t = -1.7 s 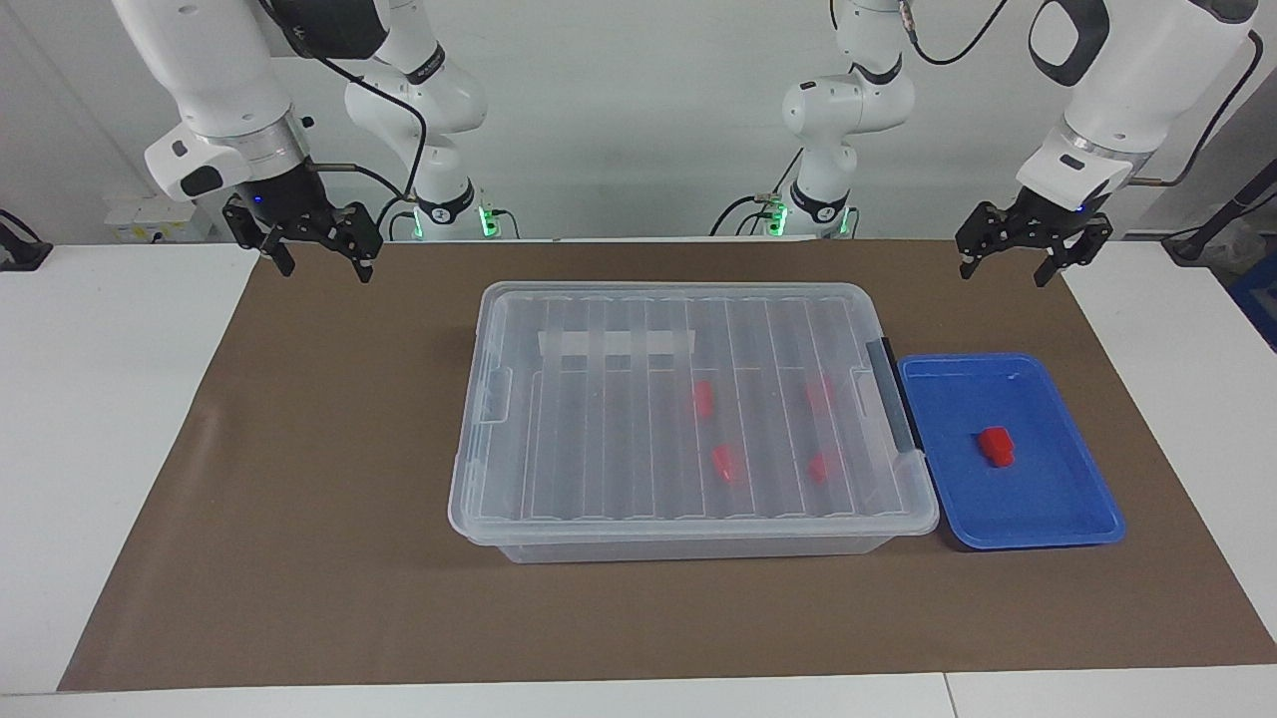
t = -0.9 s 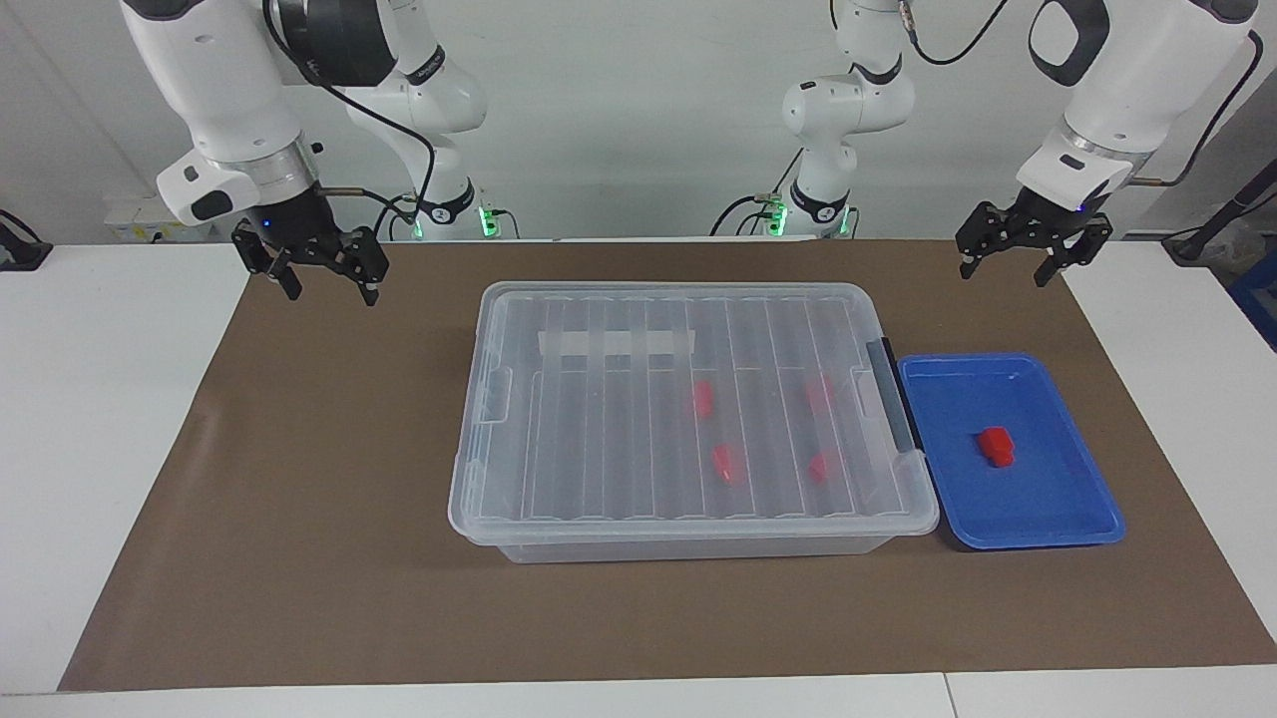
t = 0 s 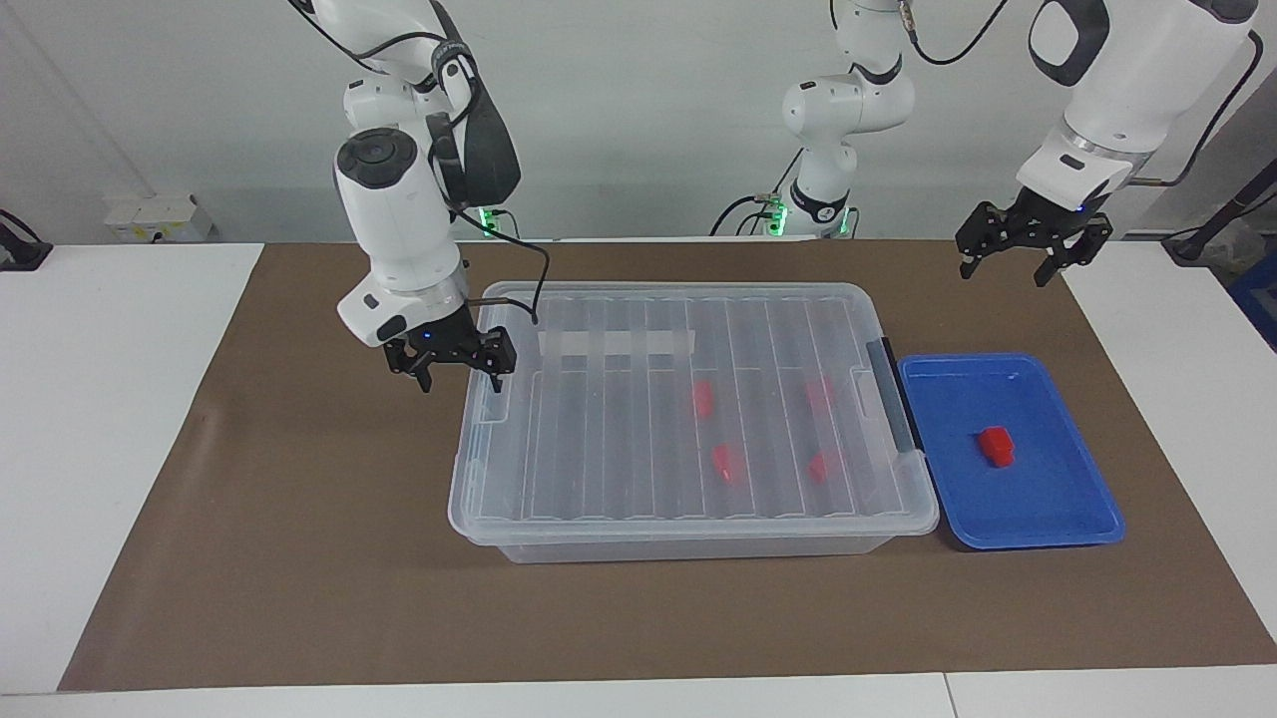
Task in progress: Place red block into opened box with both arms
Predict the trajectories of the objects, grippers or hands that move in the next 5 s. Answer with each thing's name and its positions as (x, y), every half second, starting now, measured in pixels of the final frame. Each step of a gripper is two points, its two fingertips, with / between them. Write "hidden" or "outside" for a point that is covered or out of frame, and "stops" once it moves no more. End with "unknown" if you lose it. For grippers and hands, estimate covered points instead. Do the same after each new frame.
clear plastic box lid: (686, 405) (686, 405) (672, 403) (616, 403) (555, 401) (517, 401) stops
robot's left gripper: (970, 273)/(1039, 280) (970, 273)/(1039, 280) (970, 273)/(1039, 280) (970, 273)/(1039, 280) (970, 273)/(1039, 280) (987, 283)/(1056, 287) (1005, 389)/(1064, 387) (966, 430)/(1018, 427) (963, 434)/(1014, 431) (971, 440)/(1011, 439) (980, 442)/(999, 442)
robot's right gripper: (430, 387)/(495, 387) (431, 385)/(494, 387) (407, 378)/(470, 381) (354, 385)/(419, 382) (281, 390)/(348, 380) (248, 388)/(315, 376) (247, 387)/(315, 376) (285, 353)/(354, 351) (310, 304)/(377, 315) (313, 292)/(381, 304) (311, 293)/(379, 305)

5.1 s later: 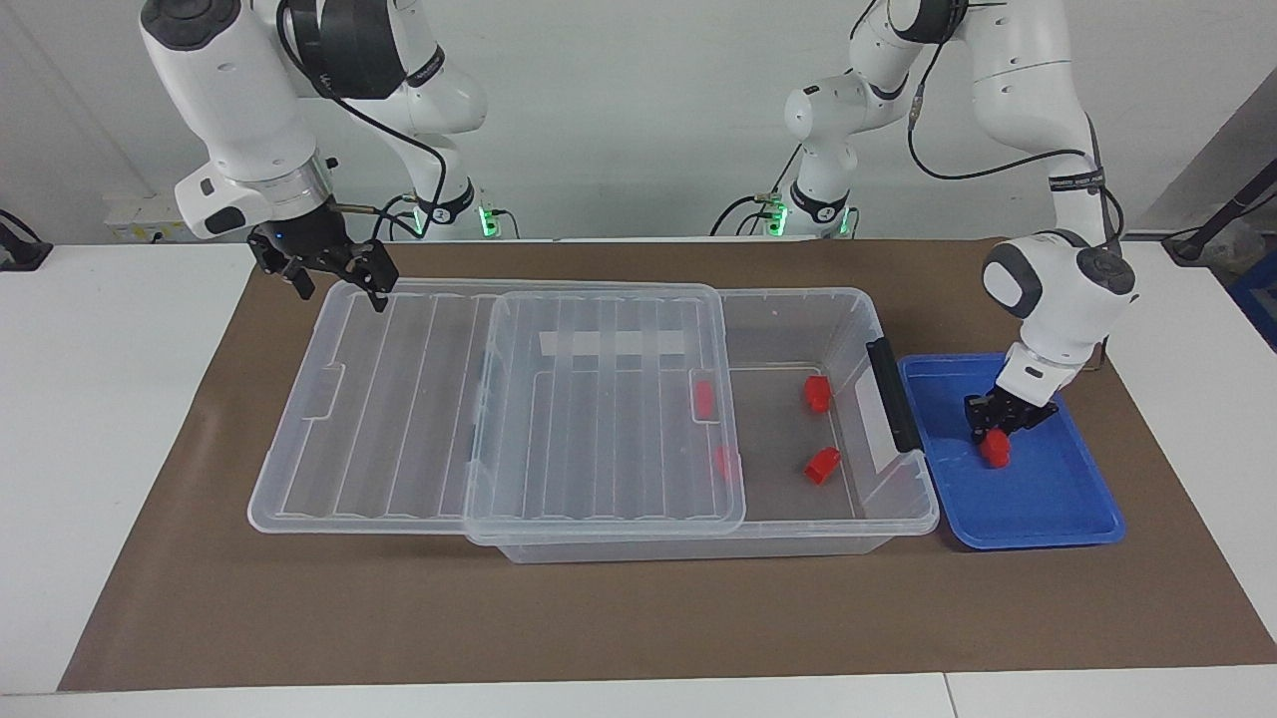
red block: (994, 447) (1006, 408) (952, 384) (845, 394) (778, 418) (766, 427) stops
robot's left gripper: (980, 441)/(999, 441) (1005, 403)/(1025, 401) (909, 370)/(926, 363) (777, 396)/(795, 389) (764, 413)/(782, 407) (751, 423)/(768, 419) (748, 425)/(773, 419) (752, 429)/(793, 418) (795, 397)/(847, 377) (948, 325)/(1012, 314) (987, 308)/(1052, 300)
robot's right gripper: (311, 294)/(379, 305) (314, 291)/(382, 303) (308, 291)/(375, 304) (308, 291)/(375, 304) (308, 291)/(375, 304) (307, 291)/(373, 304) (305, 292)/(372, 305) (303, 292)/(368, 305) (301, 293)/(367, 307) (296, 336)/(332, 341) (275, 379)/(276, 379)

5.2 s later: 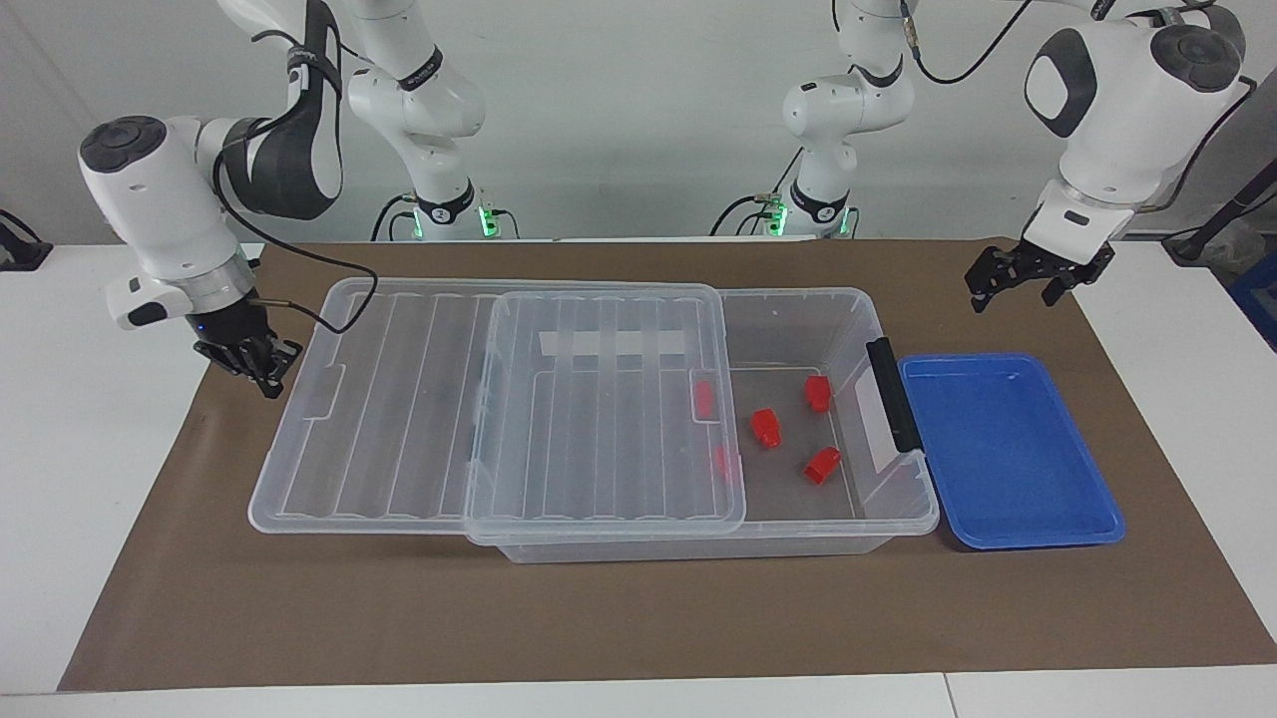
clear plastic box lid: (513, 401) (513, 401) (516, 401) (549, 403) (615, 403) (664, 403) (688, 404) stops
robot's right gripper: (274, 390)/(274, 391) (281, 399)/(282, 399) (289, 399)/(290, 399) (329, 401)/(330, 401) (401, 397)/(401, 397) (460, 387)/(461, 387) (473, 384)/(474, 384) (424, 370)/(425, 370) (331, 344)/(382, 346) (275, 294)/(345, 301) (271, 275)/(341, 284)

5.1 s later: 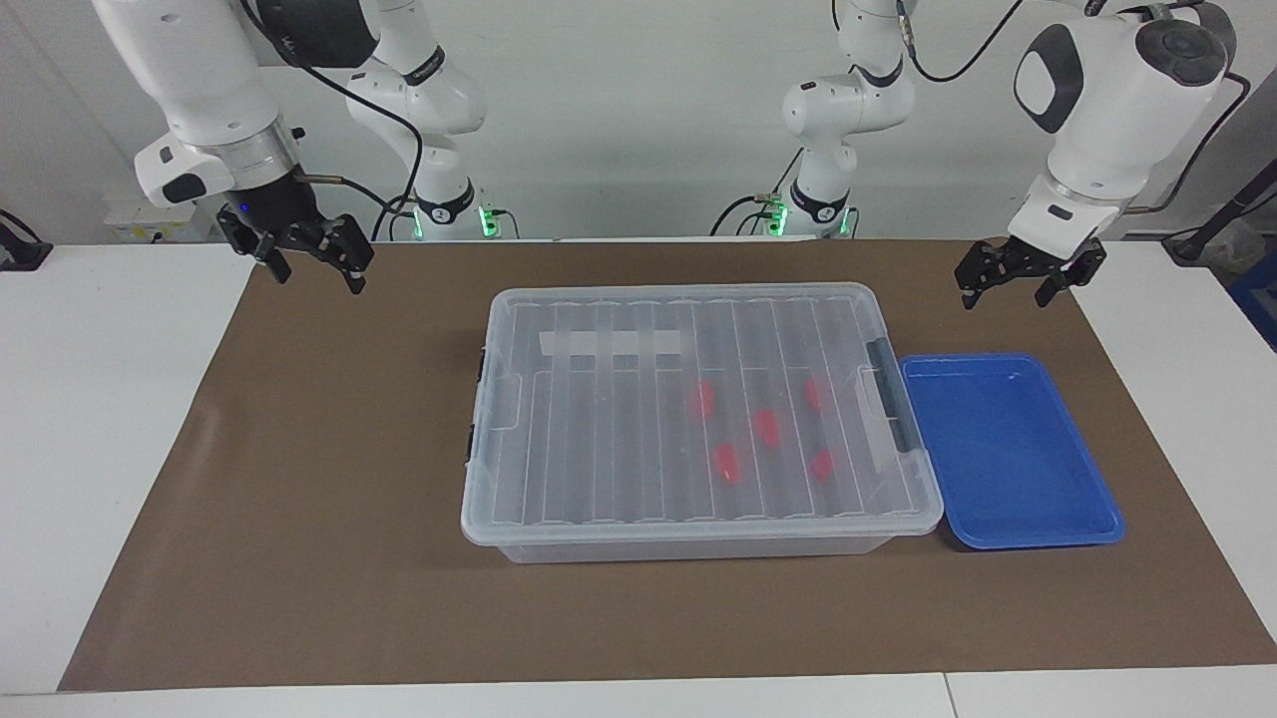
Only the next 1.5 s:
robot's right gripper: (287, 277)/(356, 287) (298, 278)/(367, 288) (310, 278)/(379, 287) (314, 276)/(383, 285)

